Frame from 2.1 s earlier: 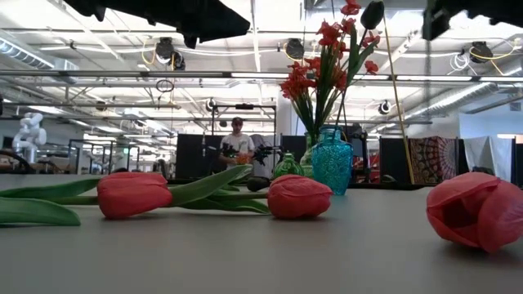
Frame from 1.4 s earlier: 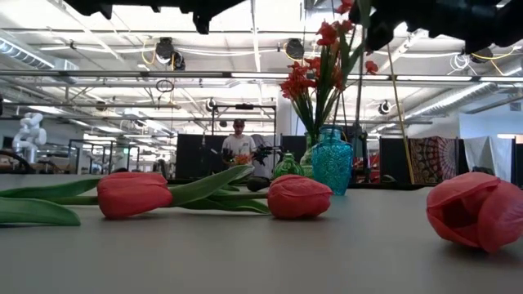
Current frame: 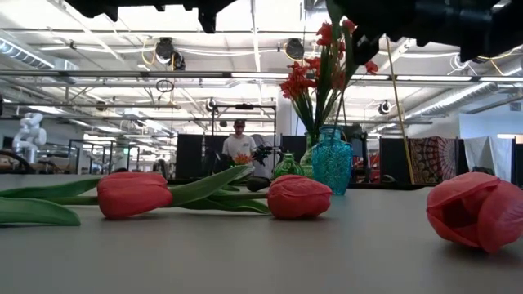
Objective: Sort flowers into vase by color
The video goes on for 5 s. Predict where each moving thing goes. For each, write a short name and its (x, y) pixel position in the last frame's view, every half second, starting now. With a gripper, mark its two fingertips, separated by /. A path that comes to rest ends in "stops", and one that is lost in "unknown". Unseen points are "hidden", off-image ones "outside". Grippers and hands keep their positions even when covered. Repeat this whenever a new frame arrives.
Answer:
black tulip with green stem: (343, 59) (314, 62) (291, 65) (291, 65) (291, 65) (292, 69) (293, 71) (297, 66) (288, 59) (290, 54) (302, 46)
robot's right gripper: (333, 1)/(333, 1) outside outside outside outside outside outside outside outside/(317, 16) (370, 40)/(359, 57) (389, 59)/(378, 76)

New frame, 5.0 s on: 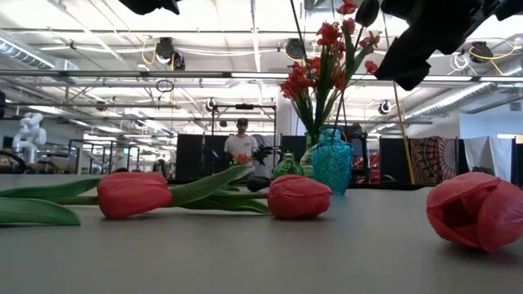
black tulip with green stem: (302, 46) (315, 56) (316, 64) (317, 73) (317, 77) (317, 85) (317, 93) stops
robot's left gripper: outside outside outside outside (313, 1)/outside (311, 29)/(316, 23) (309, 49)/(314, 44) (299, 75)/(304, 74) (262, 74)/(266, 76) (225, 102)/(221, 106) (220, 110)/(215, 113)
robot's right gripper: (389, 59)/(378, 76) (386, 60)/(376, 76) (386, 60)/(376, 76) (385, 60)/(375, 75) (385, 59)/(375, 75) (382, 57)/(373, 73) (378, 49)/(368, 65) stops

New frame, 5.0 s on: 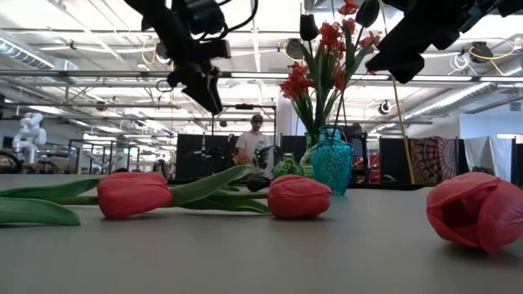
black tulip with green stem: (222, 184) (222, 184) (222, 184) (222, 184) (222, 184) (222, 184) (218, 165) (206, 97) (204, 30) (225, 12) (267, 29)
robot's left gripper: (220, 110)/(215, 113) (217, 126)/(212, 128) (222, 164)/(216, 167) (223, 173)/(218, 177) (219, 184)/(213, 187) (217, 187)/(212, 189) (204, 180)/(204, 180) (216, 96)/(216, 96) outside outside outside
robot's right gripper: (379, 51)/(370, 67) (381, 53)/(371, 69) (382, 55)/(371, 70) (382, 55)/(371, 70) (382, 55)/(371, 70) (382, 55)/(371, 70) (382, 54)/(372, 70) (382, 56)/(372, 72) (382, 56)/(372, 72) (383, 77)/(374, 90) (391, 105)/(383, 116)

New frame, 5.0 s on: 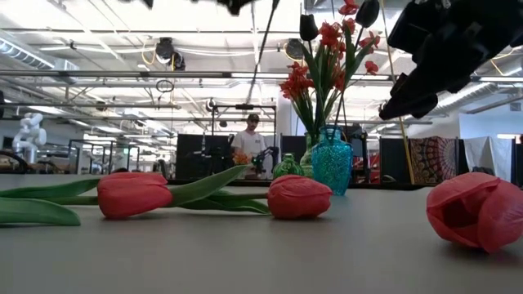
black tulip with green stem: (267, 29) (218, 45) (205, 56) (240, 38) (267, 44) (293, 51) (300, 57) (307, 64) (309, 65) (314, 73) (313, 80)
robot's left gripper: outside (225, 19)/(225, 19) (207, 20)/(207, 20) (237, 7)/(237, 6) (267, 12)/(267, 11) (283, 12)/(283, 11) (296, 22)/(296, 21) (301, 31)/(301, 30) (304, 34)/(307, 29) (306, 45)/(313, 36) (305, 47)/(312, 41)
robot's right gripper: (391, 105)/(383, 116) (391, 109)/(384, 120) (383, 95)/(375, 107) (380, 91)/(372, 103) stops

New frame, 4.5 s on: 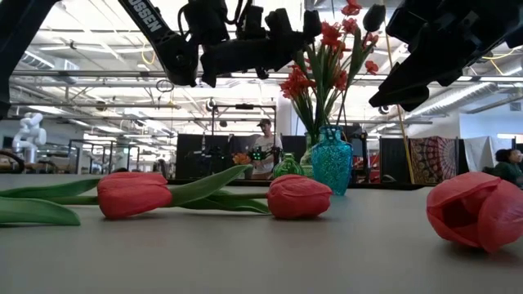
black tulip with green stem: (314, 73) (313, 80) (315, 83) (318, 84) (316, 88) stops
robot's left gripper: (306, 45)/(313, 36) (305, 47)/(312, 41) (306, 36)/(311, 29) (307, 50)/(312, 44) (296, 82)/(300, 79) (269, 103)/(270, 103) (228, 111)/(222, 107) (216, 89)/(197, 79) (225, 146)/(211, 140) (211, 182)/(193, 180) (226, 161)/(205, 153)
robot's right gripper: (381, 91)/(372, 103) (381, 91)/(372, 103) (379, 88)/(370, 100) (376, 82)/(367, 94) (376, 81)/(367, 94) (377, 83)/(368, 95) (379, 87)/(370, 99) (380, 87)/(370, 99) (381, 89)/(371, 100) (382, 92)/(373, 103) (394, 87)/(382, 102)

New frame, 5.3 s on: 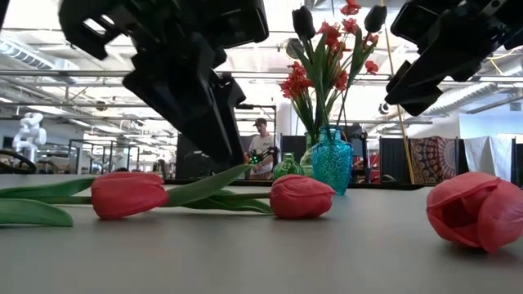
red tulip with green leaves: (218, 194) (218, 194) (217, 183) (212, 153) (166, 64) (120, 43) (128, 46) (152, 52) (180, 56) (204, 57) (221, 62)
robot's left gripper: (236, 161)/(220, 156) (229, 184)/(213, 184) (230, 207)/(219, 211) (245, 154)/(245, 155) (216, 42)/(216, 42) (153, 9)/(153, 8) outside outside (202, 4)/(202, 4) (219, 20)/(220, 19) (228, 33)/(228, 32)
robot's right gripper: (404, 83)/(389, 100) (422, 77)/(403, 96) (419, 77)/(400, 95) (410, 79)/(394, 96) (411, 79)/(395, 96) (412, 81)/(395, 97) (394, 88)/(381, 99) stops

